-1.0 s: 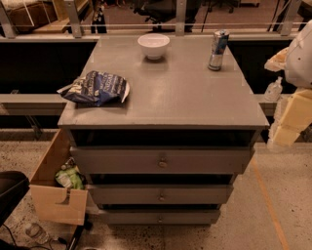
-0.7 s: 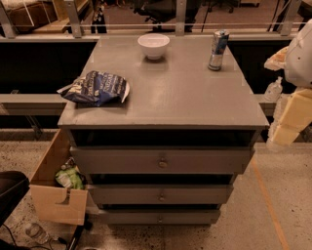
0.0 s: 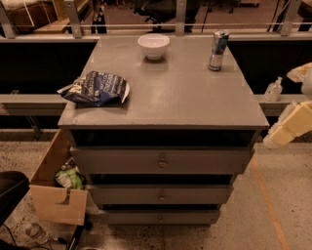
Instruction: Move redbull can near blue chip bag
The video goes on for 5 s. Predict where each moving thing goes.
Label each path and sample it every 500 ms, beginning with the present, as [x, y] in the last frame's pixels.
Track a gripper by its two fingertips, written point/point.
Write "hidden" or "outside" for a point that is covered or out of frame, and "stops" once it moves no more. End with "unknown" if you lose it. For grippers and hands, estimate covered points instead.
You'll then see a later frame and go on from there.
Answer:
robot gripper with yellow fingers: [268, 145]/[271, 131] [265, 133]/[270, 123] [267, 110]/[271, 104] [267, 80]/[275, 75] [264, 68]/[273, 63] [256, 64]/[265, 59] [237, 55]/[246, 50] [223, 50]/[232, 46] [214, 49]/[223, 45] [207, 46]/[216, 42] [204, 43]/[215, 38]

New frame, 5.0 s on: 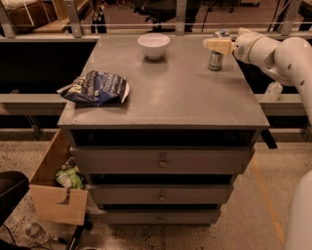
Red Bull can: [218, 50] [218, 50] [217, 50] [217, 48] [218, 38] [218, 30] [205, 37] [187, 49] [164, 60] [155, 74] [151, 79]
robot gripper with yellow fingers: [204, 43]/[215, 38] [206, 41]/[222, 34] [209, 41]/[221, 34] [209, 38]/[220, 32] [210, 28]/[222, 21] [208, 19]/[222, 10] [195, 26]/[210, 18] [177, 38]/[191, 29] [154, 52]/[167, 40] [144, 67]/[157, 55] [139, 74]/[151, 60]

